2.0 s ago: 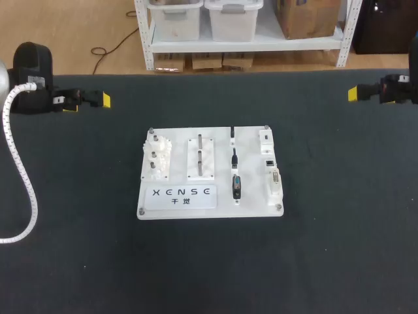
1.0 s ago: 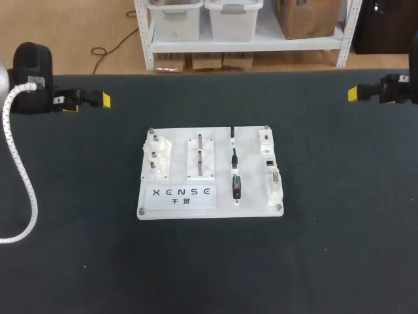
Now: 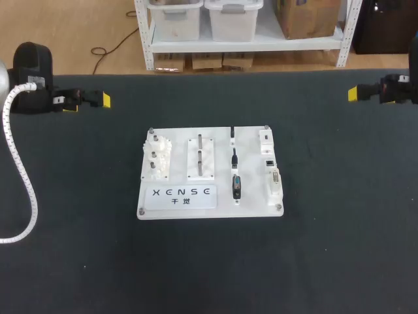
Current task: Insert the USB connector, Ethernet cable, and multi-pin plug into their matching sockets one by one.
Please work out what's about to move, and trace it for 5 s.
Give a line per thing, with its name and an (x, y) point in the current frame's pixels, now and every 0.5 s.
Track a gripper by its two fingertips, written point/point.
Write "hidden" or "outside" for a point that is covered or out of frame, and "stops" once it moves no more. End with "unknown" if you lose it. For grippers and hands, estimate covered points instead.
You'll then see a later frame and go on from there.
robot's right gripper: (351, 97)/(381, 99) (351, 97)/(381, 99) (351, 97)/(381, 99) (350, 97)/(379, 98) (304, 79)/(341, 84) (254, 101)/(293, 99) (233, 116)/(271, 114) (223, 127)/(259, 125) (219, 128)/(256, 127) (226, 133)/(247, 133) (233, 133)/(237, 133)

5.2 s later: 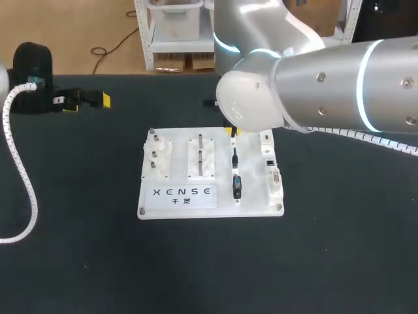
small black USB connector: (234, 131) (234, 130) (233, 132) (233, 132) (233, 132) (233, 132) (233, 131) (234, 123) (255, 124) (268, 128) (269, 130)
robot's right gripper: (234, 133)/(237, 133) (234, 128)/(238, 128) (241, 122)/(242, 122) (231, 119)/(248, 119) (219, 132)/(255, 130) (230, 132)/(242, 131) (233, 132)/(236, 131) (232, 122)/(236, 122) (258, 124)/(262, 123) (267, 129)/(270, 128) (269, 130)/(272, 130)

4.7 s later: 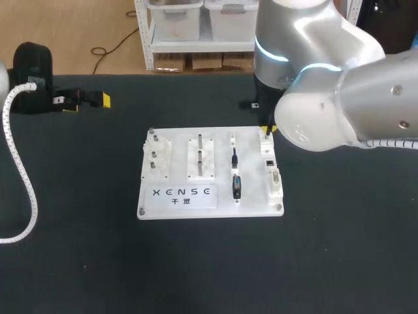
robot's right gripper: (268, 130)/(271, 130) (268, 130)/(272, 130) (268, 130)/(271, 130) (268, 132)/(271, 132) (268, 134)/(271, 133) (254, 119)/(271, 117) (228, 140)/(266, 134) (222, 158)/(260, 153) (230, 161)/(250, 159) (231, 163)/(246, 162) (232, 161)/(238, 160)

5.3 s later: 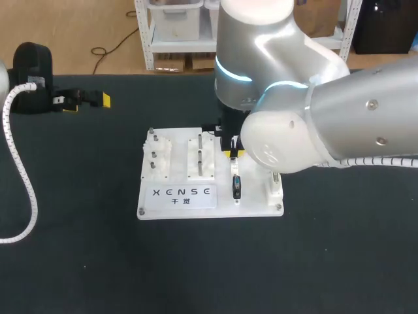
black Ethernet plug: (234, 151) (254, 148) (267, 149) (272, 151) (272, 152) (272, 153) (272, 155) (271, 155) hidden hidden hidden
robot's right gripper: (232, 155)/(237, 155) (253, 150)/(259, 150) (266, 153)/(272, 152) (269, 156)/(275, 155) (270, 155)/(276, 155) (270, 158)/(276, 157) (270, 161)/(276, 160) (262, 150)/(273, 149) (230, 156)/(270, 152) (217, 178)/(258, 175) (218, 188)/(258, 186)

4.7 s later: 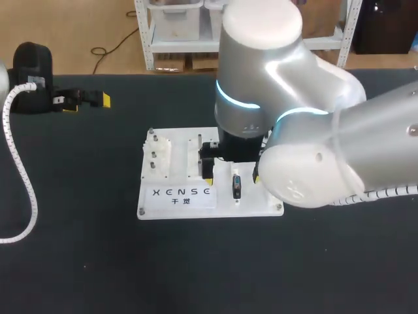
black multi-pin plug: (236, 187) (237, 187) (237, 187) (237, 182) (238, 177) (238, 171) (257, 169) (276, 167) (276, 169) stops
robot's right gripper: (214, 183)/(255, 180) (223, 189)/(259, 187) (235, 188)/(250, 187) (236, 187)/(244, 187) (234, 185)/(242, 184) (235, 171)/(242, 170) (267, 162)/(275, 161) (272, 166)/(280, 165) (273, 170)/(281, 170) stops

